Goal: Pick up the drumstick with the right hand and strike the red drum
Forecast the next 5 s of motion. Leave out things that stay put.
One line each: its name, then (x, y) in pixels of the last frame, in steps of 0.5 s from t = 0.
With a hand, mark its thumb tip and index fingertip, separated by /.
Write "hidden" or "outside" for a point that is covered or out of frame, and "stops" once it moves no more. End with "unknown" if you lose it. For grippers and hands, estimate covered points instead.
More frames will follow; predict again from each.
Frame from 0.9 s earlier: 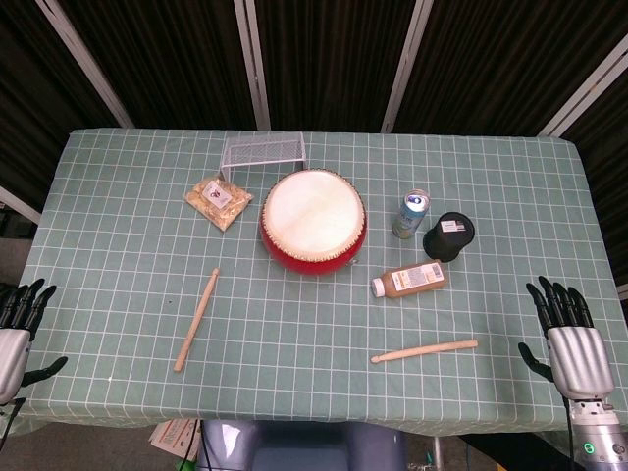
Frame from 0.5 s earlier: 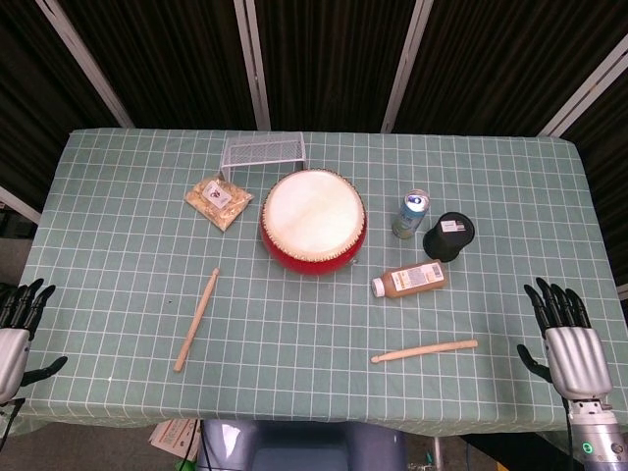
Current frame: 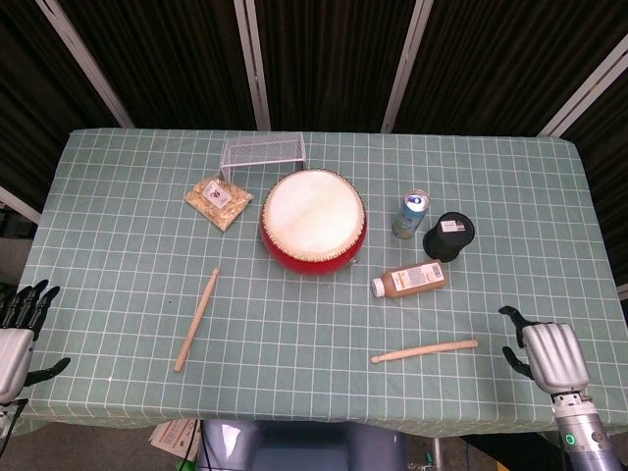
wooden drumstick: (425, 350) (425, 350) (425, 350) (425, 350) (423, 350) (418, 341) (421, 306) (422, 259) (401, 224) (390, 194) (382, 186)
right robot hand: (505, 348)/(500, 311) (470, 353)/(464, 330) (459, 354)/(456, 334) (455, 354)/(453, 336) (451, 353)/(450, 340) (447, 344)/(448, 334) (453, 314)/(455, 304) (454, 271)/(457, 260) (435, 234)/(437, 222) (418, 215)/(422, 203) (410, 207)/(415, 196)

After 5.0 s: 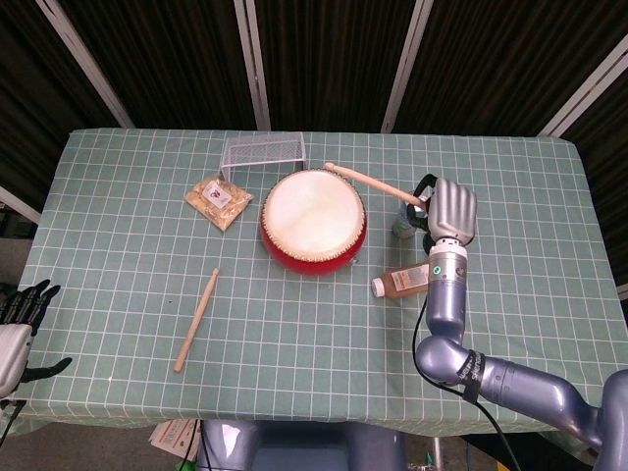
wooden drumstick: (382, 186) (366, 192) (343, 230) (360, 188) (365, 172) (352, 214) (347, 219) (396, 266) (418, 313) (412, 324) (411, 322)
right robot hand: (410, 207)/(415, 196) (395, 210)/(400, 199) (379, 231)/(376, 217) (388, 207)/(391, 194) (390, 198)/(396, 186) (382, 222)/(383, 210) (382, 223)/(382, 210) (433, 272)/(435, 260) (451, 321)/(453, 310) (445, 333)/(447, 323) (443, 334)/(441, 310)

